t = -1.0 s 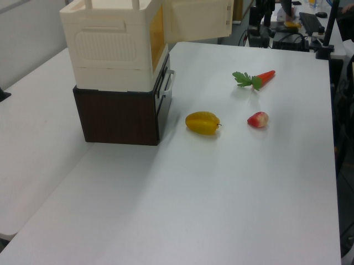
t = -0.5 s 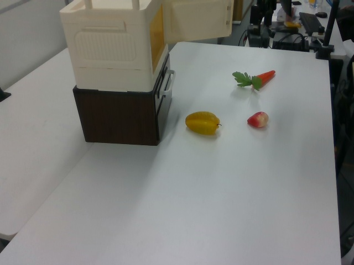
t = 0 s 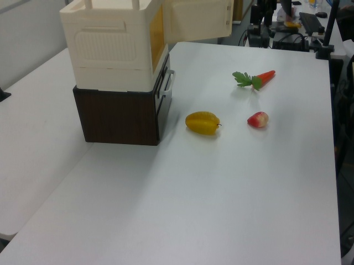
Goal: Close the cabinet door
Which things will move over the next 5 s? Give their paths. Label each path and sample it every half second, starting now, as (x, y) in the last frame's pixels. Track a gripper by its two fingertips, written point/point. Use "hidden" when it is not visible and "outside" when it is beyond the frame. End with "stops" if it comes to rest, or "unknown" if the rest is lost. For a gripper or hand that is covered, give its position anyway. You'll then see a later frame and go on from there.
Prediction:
cream cabinet door: (199, 18) (199, 18) (199, 18) (199, 18) (199, 18) (200, 18) (201, 23) (196, 28) (181, 33) (159, 36) (156, 35)
gripper: (269, 25)/(258, 34) (267, 28)/(260, 35) (261, 29)/(261, 29) (260, 16)/(260, 16) (241, 12)/(241, 12) (229, 10)/(229, 10) (235, 24)/(235, 24) (230, 26)/(230, 26) (188, 43)/(188, 43) (164, 52)/(164, 52) (157, 54)/(157, 54)

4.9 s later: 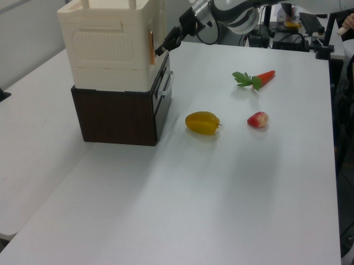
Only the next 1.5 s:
gripper: (157, 53)/(157, 54) (159, 52)/(158, 52) (205, 55)/(204, 56) (238, 52)/(231, 58)

